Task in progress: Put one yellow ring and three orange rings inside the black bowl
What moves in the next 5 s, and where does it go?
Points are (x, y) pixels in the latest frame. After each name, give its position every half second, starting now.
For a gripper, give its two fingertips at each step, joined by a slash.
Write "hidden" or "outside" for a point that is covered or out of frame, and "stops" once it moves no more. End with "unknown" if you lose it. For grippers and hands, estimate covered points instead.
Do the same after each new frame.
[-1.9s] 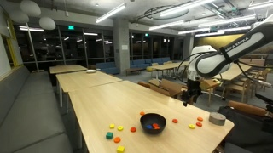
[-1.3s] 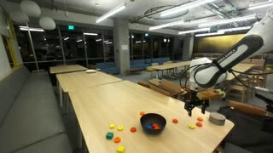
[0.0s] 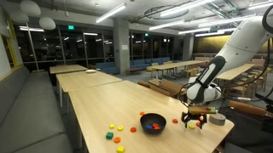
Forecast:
yellow ring: (192, 126) (192, 126) (192, 126) (192, 126) (191, 126) (189, 126) (176, 117) (164, 113) (157, 120) (153, 126) (151, 127)
gripper: (200, 128)/(187, 128) (198, 127)/(185, 127) (198, 126)/(185, 125) (197, 126)/(184, 126) (194, 127)/(185, 126) (192, 126)/(186, 126) (179, 117)/(173, 117) (166, 113)/(161, 113) (159, 117)/(154, 117) (161, 117)/(151, 117) (172, 110)/(161, 111)

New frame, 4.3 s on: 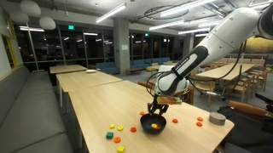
gripper: (159, 118)/(152, 118) (166, 113)/(155, 114) (179, 106)/(168, 107) (186, 113)/(174, 114) (186, 119)/(175, 119) (183, 121)/(172, 121) (180, 118)/(169, 119) (181, 120)/(170, 120) (182, 121)/(171, 121) (181, 122)/(173, 122) (179, 121)/(174, 121)

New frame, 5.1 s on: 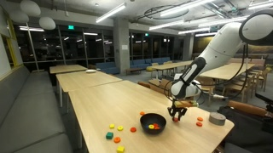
dark orange ring: (176, 120) (167, 118) (158, 117) (155, 125) stops
gripper: (179, 120)/(174, 121) (170, 112)/(165, 113) (160, 116)/(155, 117) (160, 121)/(151, 123) (167, 113)/(157, 116) (183, 108)/(172, 110) (194, 112)/(182, 114) (204, 118)/(191, 119) (209, 124)/(195, 123) (209, 126)/(195, 125) (208, 127)/(195, 126)

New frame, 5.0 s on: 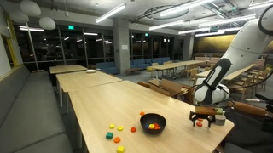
dark orange ring: (199, 124) (199, 124) (199, 124) (199, 124) (198, 124) (191, 120) (178, 114) (164, 112) (155, 114) (152, 120) (150, 124)
gripper: (208, 127)/(195, 126) (207, 127)/(193, 125) (206, 125)/(192, 123) (206, 125)/(192, 122) (201, 124)/(195, 123) (197, 121)/(191, 120) (180, 114)/(175, 113) (165, 110)/(160, 110) (154, 114)/(149, 114) (157, 117)/(148, 117) (168, 110)/(157, 109)

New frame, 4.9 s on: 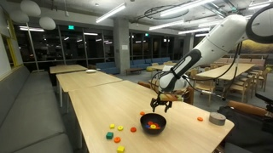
gripper: (165, 112)/(154, 112) (179, 106)/(169, 105) (192, 108)/(181, 107) (200, 114)/(188, 113) (205, 118)/(193, 116) (207, 120)/(194, 118) (207, 120)/(194, 119) (207, 120)/(194, 118) (206, 120)/(194, 118) (202, 119)/(195, 118) (201, 118)/(195, 118)

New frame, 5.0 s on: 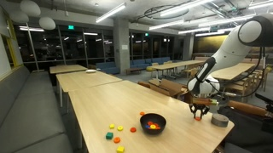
orange ring: (198, 119) (189, 115) (174, 113) (163, 115) (156, 119) (148, 124) stops
gripper: (201, 118)/(195, 118) (191, 115)/(186, 114) (176, 112)/(171, 112) (163, 111)/(158, 111) (154, 116)/(149, 117) (156, 119)/(147, 120) (160, 107)/(150, 111) (174, 88)/(167, 92) (193, 79)/(186, 82) (205, 79)/(198, 82) (208, 81)/(201, 83)

